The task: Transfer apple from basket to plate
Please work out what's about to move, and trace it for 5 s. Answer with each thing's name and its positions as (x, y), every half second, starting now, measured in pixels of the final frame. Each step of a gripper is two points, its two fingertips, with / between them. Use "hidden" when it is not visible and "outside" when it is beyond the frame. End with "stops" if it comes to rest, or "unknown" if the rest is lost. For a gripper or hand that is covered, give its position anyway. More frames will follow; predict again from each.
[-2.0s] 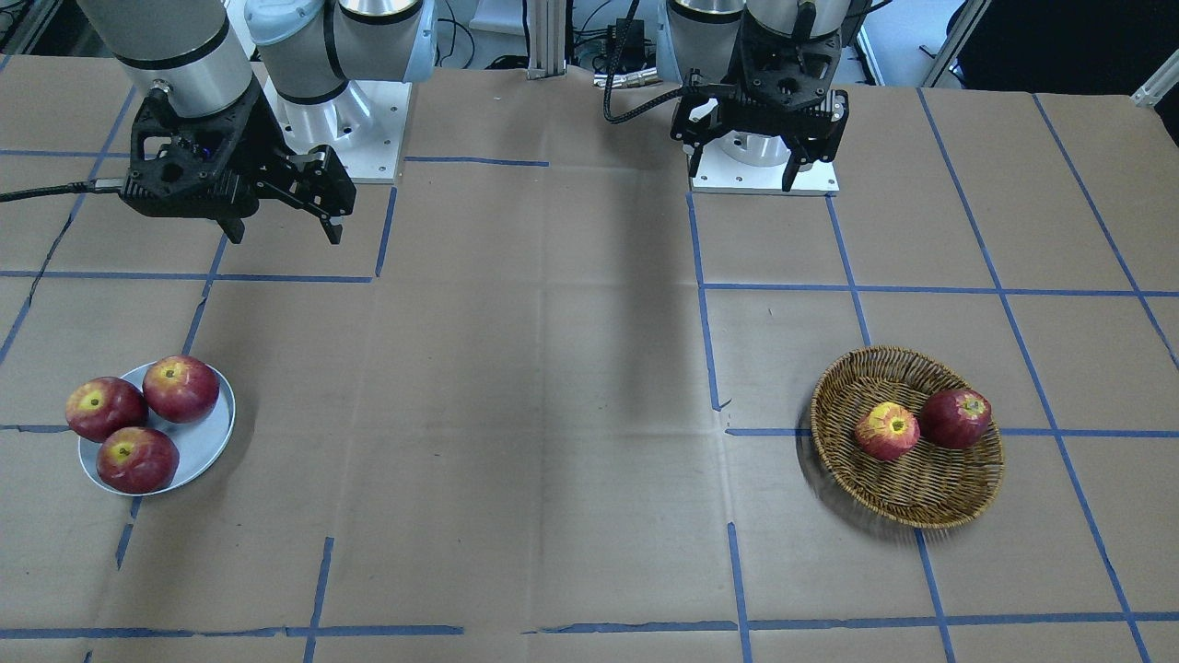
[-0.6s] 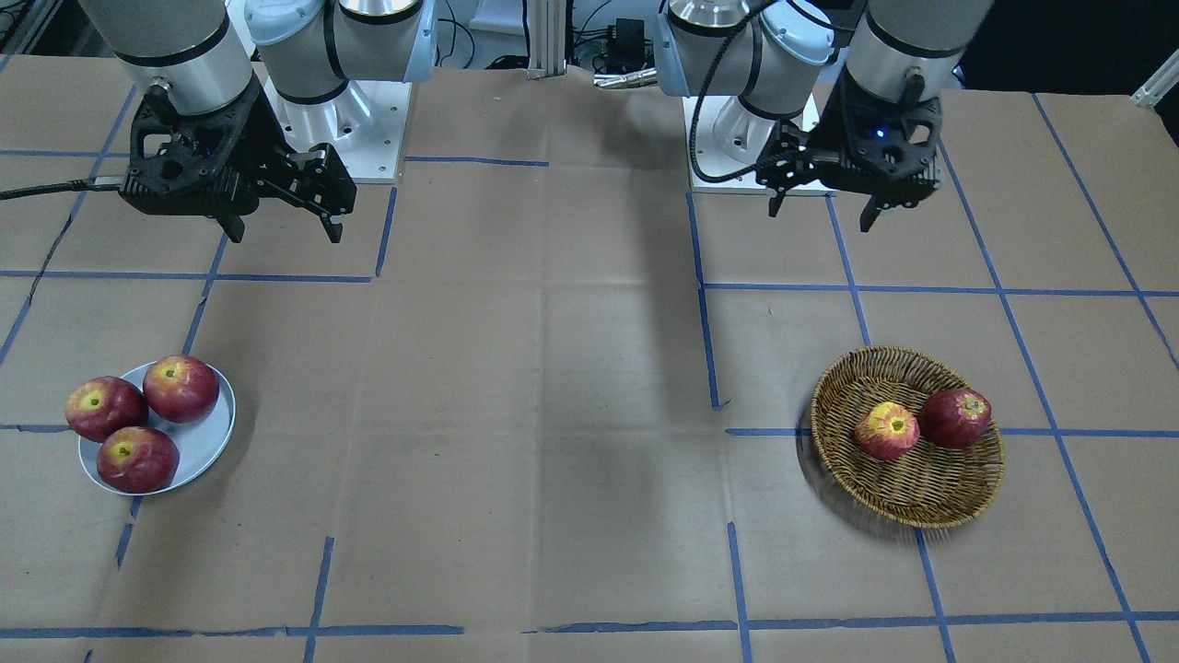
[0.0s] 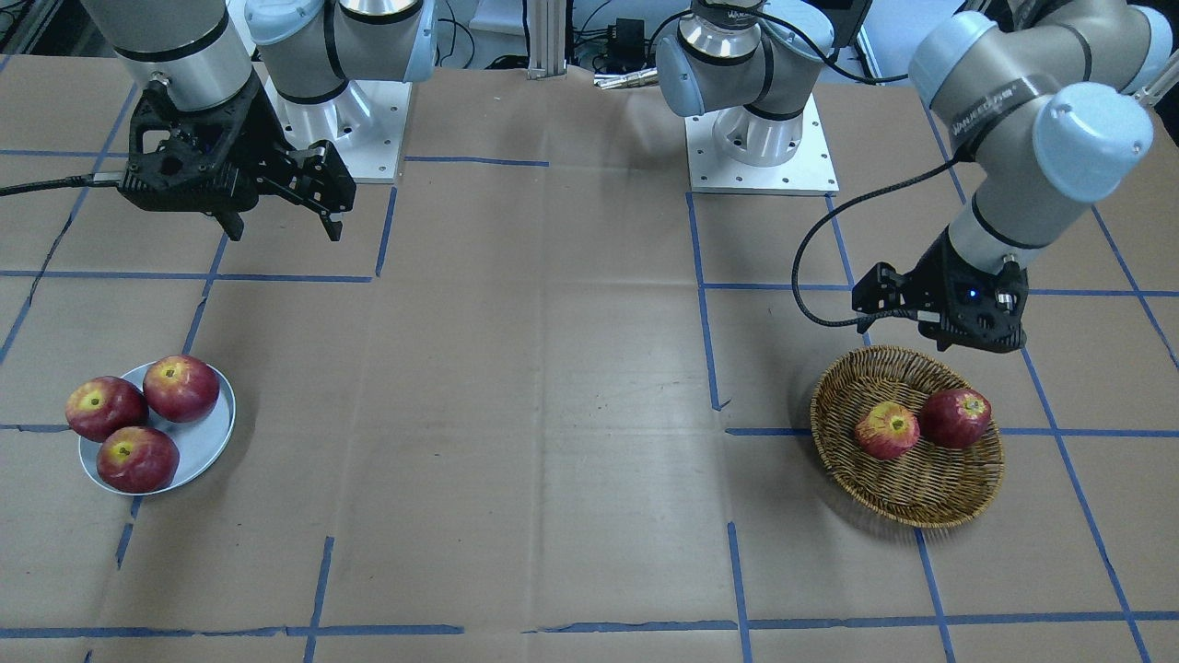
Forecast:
red-yellow apple: (886, 431) (886, 431) (886, 431) (886, 431) (885, 430) (841, 429) (676, 427) (560, 425) (553, 425) (547, 424) (542, 424)
robot's left gripper: (934, 343)/(861, 327) (932, 410)/(863, 394) (926, 436)/(860, 420) (910, 440)/(846, 424) (898, 443)/(852, 431) (865, 430)/(824, 424) (683, 424)/(641, 423) (568, 434)/(528, 431) (561, 428)/(522, 425) (565, 429)/(520, 426) (573, 418)/(507, 413)

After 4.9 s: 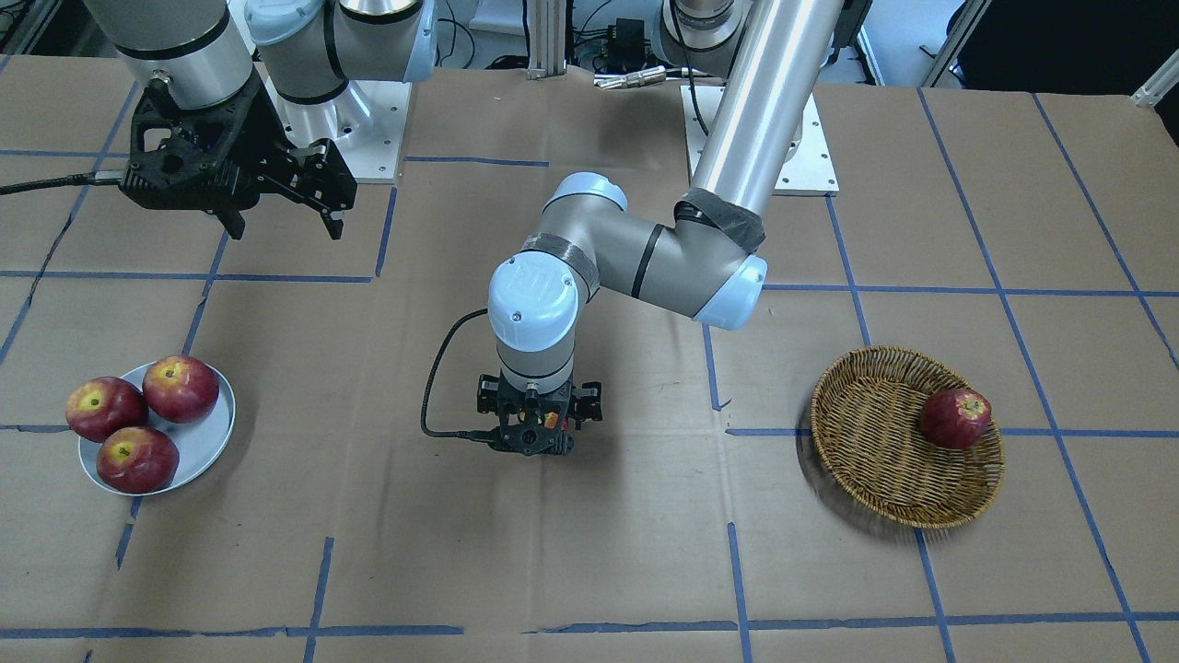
robot's left gripper: (574, 422)/(509, 417) (573, 396)/(503, 390) (590, 376)/(515, 371) (640, 321)/(559, 316) (732, 219)/(646, 212) (744, 205)/(659, 198) (752, 195)/(667, 189) (760, 200)/(676, 195) stops
robot's right gripper: (335, 233)/(246, 233) (335, 233)/(246, 233) (337, 232)/(248, 230) (337, 233)/(248, 232) (339, 235)/(250, 235) (365, 257)/(277, 257) (471, 336)/(389, 338) (542, 397)/(468, 398) (575, 426)/(506, 428) (574, 432)/(508, 433) (561, 428)/(516, 429)

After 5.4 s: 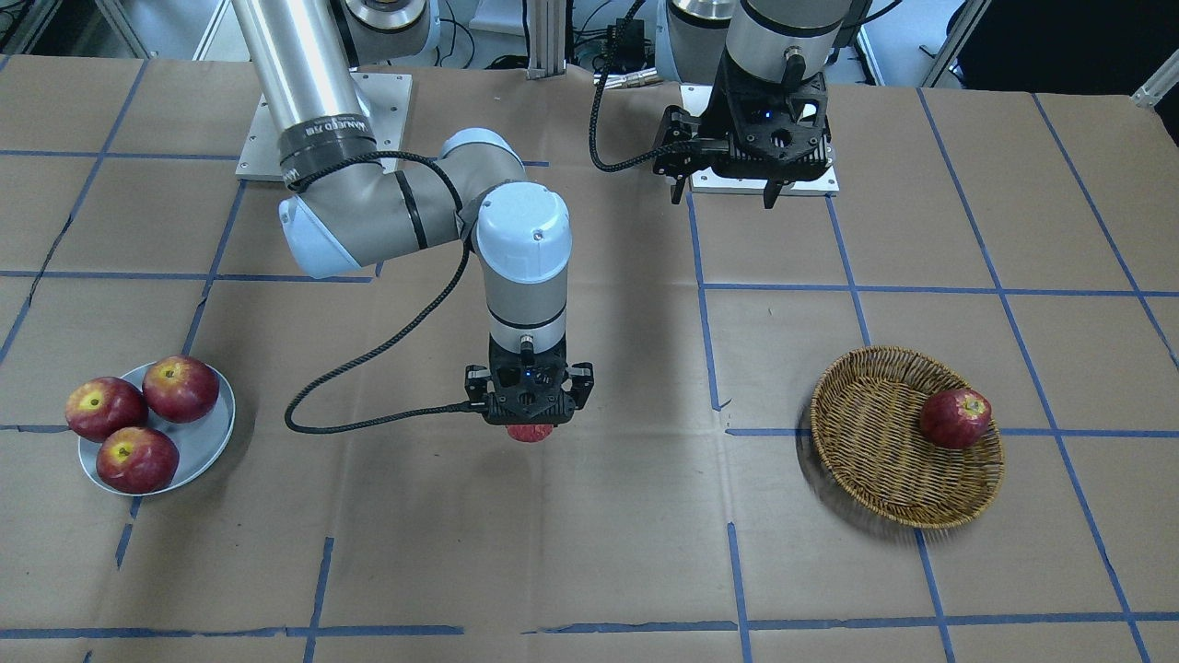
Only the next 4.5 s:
red-yellow apple: (531, 413) (360, 388) (190, 364) (101, 362) (97, 382) (110, 393) (122, 402) stops
robot's right gripper: (550, 419)/(509, 420) (424, 374)/(373, 376) (210, 356)/(152, 364) (122, 359)/(68, 372) (135, 383)/(84, 397) (150, 391)/(101, 405) (155, 385)/(74, 407) (122, 372)/(31, 391) (195, 304)/(98, 314) (305, 227)/(212, 229)

